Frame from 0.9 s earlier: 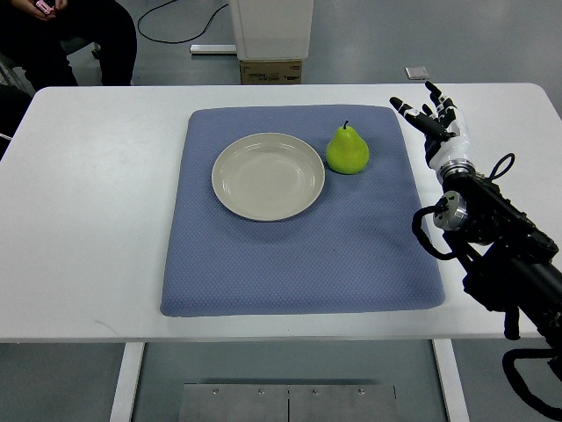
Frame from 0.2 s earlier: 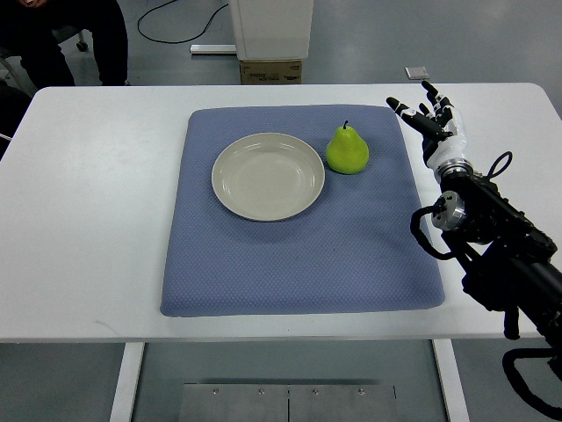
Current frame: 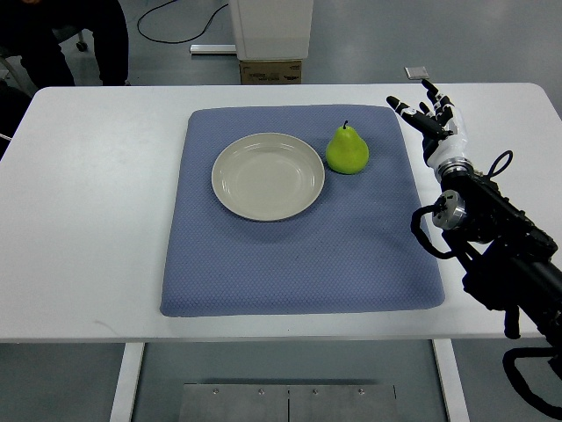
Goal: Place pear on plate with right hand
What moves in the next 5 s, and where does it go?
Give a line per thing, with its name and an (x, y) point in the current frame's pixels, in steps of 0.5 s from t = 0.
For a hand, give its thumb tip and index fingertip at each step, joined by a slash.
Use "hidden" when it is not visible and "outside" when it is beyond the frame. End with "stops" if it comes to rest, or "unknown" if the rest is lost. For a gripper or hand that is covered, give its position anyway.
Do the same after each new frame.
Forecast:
green pear: (348, 151) (348, 151) (348, 151) (348, 151) (348, 151) (348, 151) (348, 151) (348, 151) (348, 151) (348, 151) (332, 142)
black and white robot hand: (387, 98)/(422, 81) (385, 91)/(421, 73) (377, 94)/(412, 73) (355, 108)/(388, 77) (334, 123)/(364, 81) (325, 135)/(353, 88) (327, 150)/(352, 102) (333, 158)/(357, 110) (334, 164)/(355, 118) (335, 170)/(353, 126) (321, 159)/(337, 115)

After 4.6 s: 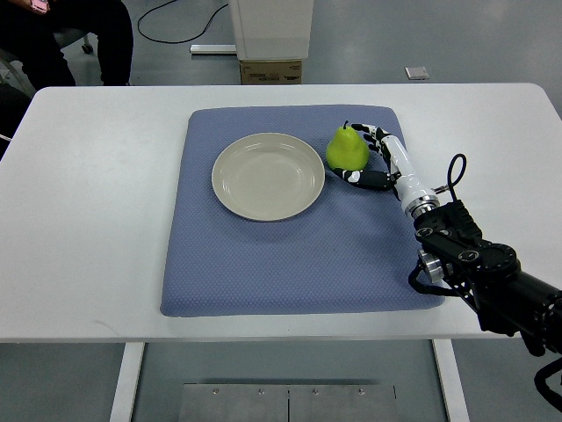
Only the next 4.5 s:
green pear: (348, 151) (329, 140) (310, 129) (288, 123) (287, 142) (282, 166) (286, 174) stops
black and white robot hand: (335, 171)/(352, 126) (319, 157)/(335, 113) (303, 143)/(317, 101) (284, 135)/(297, 94) (282, 153)/(292, 113) (278, 176)/(286, 137) (279, 183)/(290, 133) (270, 178)/(282, 121) (313, 142)/(334, 90) (355, 105)/(390, 72)

